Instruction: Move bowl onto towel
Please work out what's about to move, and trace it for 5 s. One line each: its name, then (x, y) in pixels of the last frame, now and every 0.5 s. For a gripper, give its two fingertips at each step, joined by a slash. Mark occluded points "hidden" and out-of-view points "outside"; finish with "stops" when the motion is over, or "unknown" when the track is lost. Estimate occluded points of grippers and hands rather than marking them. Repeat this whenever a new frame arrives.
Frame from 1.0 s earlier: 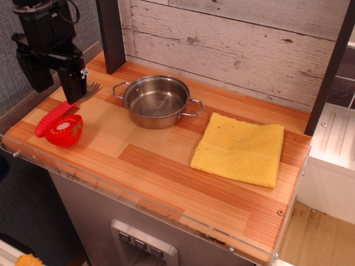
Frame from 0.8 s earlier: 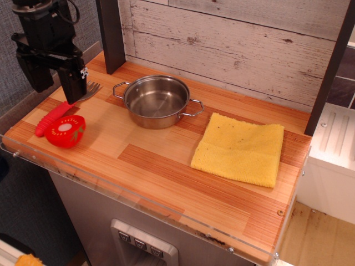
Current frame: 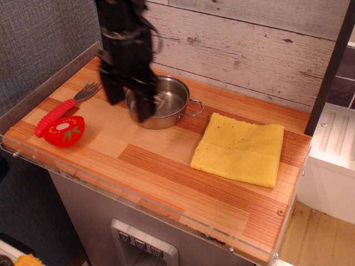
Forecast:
small steel pot: (157, 102) (157, 102) (157, 102) (152, 100) (149, 86) (142, 80) (156, 86) (193, 105) (229, 123) (243, 131) (250, 136)
black robot gripper: (116, 102)/(145, 119) (138, 108)/(164, 125) (148, 112)/(172, 129) (159, 111)/(170, 120) (151, 86)/(156, 92) (155, 82)/(162, 87) (184, 94)/(191, 99) (218, 115)/(226, 120) (253, 135)/(261, 142) (265, 145)/(273, 152) (262, 155)/(278, 167)

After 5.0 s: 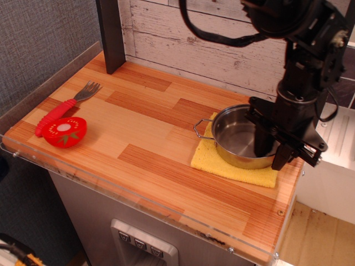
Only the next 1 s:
black robot gripper: (262, 155)/(278, 167) (206, 124)/(236, 141) (138, 80)/(174, 94)

